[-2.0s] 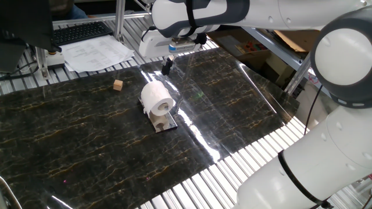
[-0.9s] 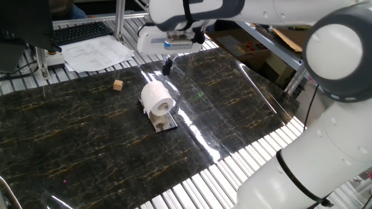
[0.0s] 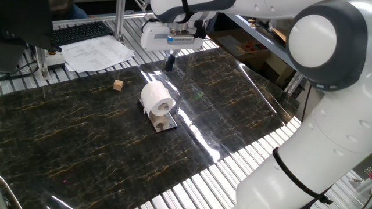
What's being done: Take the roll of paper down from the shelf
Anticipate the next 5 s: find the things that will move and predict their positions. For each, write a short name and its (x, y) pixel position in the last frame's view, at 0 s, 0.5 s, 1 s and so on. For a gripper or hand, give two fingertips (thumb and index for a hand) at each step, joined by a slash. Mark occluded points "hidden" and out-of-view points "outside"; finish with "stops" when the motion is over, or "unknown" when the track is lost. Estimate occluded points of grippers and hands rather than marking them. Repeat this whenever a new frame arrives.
gripper: (169, 71)/(169, 71) (169, 72)/(169, 72) (169, 74)/(169, 74) (169, 75)/(169, 75) (168, 74)/(168, 74) (169, 75)/(169, 75) (169, 75)/(169, 75) (166, 76)/(166, 76) (163, 78)/(163, 78) (161, 84)/(161, 84) (160, 88)/(160, 88)

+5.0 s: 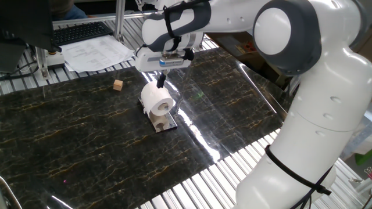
human hand: outside (56, 116)/(65, 120) (81, 117)/(91, 120) (133, 119)/(146, 121) (139, 120)/(151, 123) (143, 121)/(155, 124) (141, 119)/(151, 122) (139, 118)/(148, 120) (139, 118)/(148, 120) (133, 117)/(143, 120) (71, 103)/(83, 105)
gripper: (160, 88)/(160, 88) (161, 89)/(161, 89) (161, 89)/(161, 89) (161, 89)/(161, 89) (161, 89)/(161, 89) (161, 89)/(161, 89) (170, 88)/(152, 91) (169, 90)/(150, 93) (168, 91)/(148, 92) stops

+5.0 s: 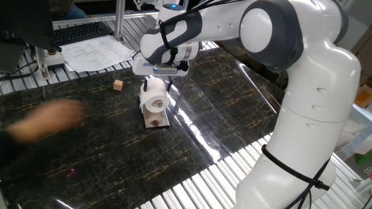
white toilet paper roll: (155, 95) (155, 95) (155, 95) (155, 95) (155, 95) (155, 94) (155, 95) (155, 100) (155, 105) (157, 110) (157, 114)
gripper: (166, 91)/(146, 91) (165, 92)/(145, 92) (164, 93)/(144, 93) (164, 93)/(144, 93) (164, 93)/(144, 93) (162, 93)/(147, 93) (163, 92)/(148, 91) (164, 96)/(149, 96) (164, 101)/(148, 101) (166, 107)/(150, 107) (167, 110)/(151, 111)

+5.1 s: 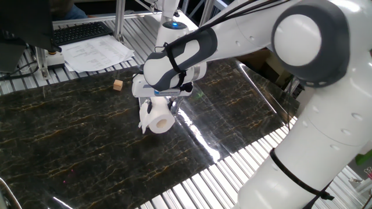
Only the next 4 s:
white toilet paper roll: (158, 115) (157, 117) (157, 122) (156, 125) (156, 127) (155, 128) (152, 135) stops
gripper: (166, 112)/(150, 113) (166, 115)/(150, 117) (166, 117)/(150, 120) (164, 118)/(150, 123) (164, 120)/(149, 126) (164, 120)/(149, 126) (167, 119)/(146, 127) (164, 114)/(143, 122) (159, 106)/(138, 113)

